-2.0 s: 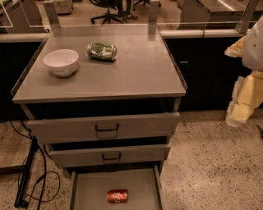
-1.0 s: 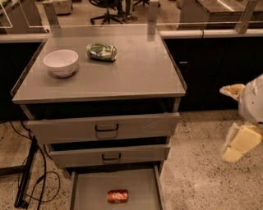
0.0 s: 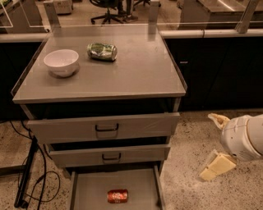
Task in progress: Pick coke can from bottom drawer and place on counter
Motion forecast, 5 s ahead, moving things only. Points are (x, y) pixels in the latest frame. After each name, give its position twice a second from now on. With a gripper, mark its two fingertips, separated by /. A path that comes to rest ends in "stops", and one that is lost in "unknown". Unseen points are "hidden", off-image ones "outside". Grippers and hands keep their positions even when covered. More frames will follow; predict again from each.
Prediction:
robot gripper: (209, 115)/(203, 178) (194, 129)/(188, 190) (180, 144)/(172, 204) (167, 155)/(157, 208) (158, 156)/(149, 208) (158, 156)/(148, 208) (158, 157)/(147, 208) (156, 157)/(145, 205) (150, 157)/(142, 203) (147, 157)/(140, 200) (145, 160)/(138, 203)

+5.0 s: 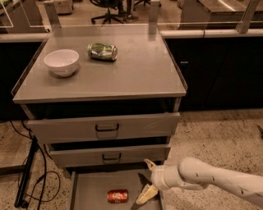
robot gripper: (145, 160)/(138, 203) (140, 167)/(135, 208) (137, 172)/(133, 208) (135, 176)/(130, 208) (133, 178)/(128, 208) (130, 179)/(125, 208) (127, 179)/(122, 208) (127, 180)/(122, 208) (127, 181)/(122, 208) (123, 187)/(118, 206) (121, 189)/(118, 204)

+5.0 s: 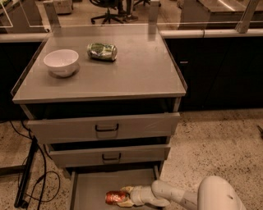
red coke can: (116, 198) (116, 198) (116, 198) (118, 198) (120, 197) (124, 193) (126, 188) (130, 176) (134, 163) (137, 151) (140, 140)
robot gripper: (121, 189)/(118, 204) (121, 189)/(118, 204) (121, 189)/(118, 204) (122, 190)/(119, 204) (125, 189)/(122, 204) (129, 184)/(125, 201) (132, 179)/(128, 197) (135, 167)/(132, 185) (139, 154)/(136, 173) (142, 141)/(139, 161) (145, 129)/(142, 150)

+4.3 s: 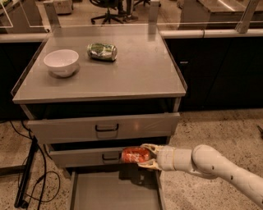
red coke can: (136, 155) (139, 144) (142, 132) (144, 124) (141, 120) (142, 97) (143, 87) (137, 62) (135, 49) (129, 52) (123, 56)
robot gripper: (141, 146)/(138, 164) (144, 133)/(141, 153) (147, 121)/(145, 142) (149, 112)/(147, 135) (146, 108)/(145, 131) (147, 84)/(147, 108) (147, 73)/(147, 99) (142, 49)/(139, 73) (143, 36)/(136, 60) (137, 40)/(131, 63) (132, 44)/(125, 66)

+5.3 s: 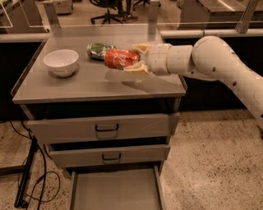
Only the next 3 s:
red coke can: (122, 59) (122, 65) (121, 68) (120, 69) (120, 69) (120, 70) (120, 73)
robot gripper: (129, 48)/(124, 69) (129, 54)/(123, 74) (129, 58)/(122, 77) (128, 61)/(121, 78) (128, 61)/(121, 78) (132, 58)/(121, 83) (143, 48)/(121, 96)

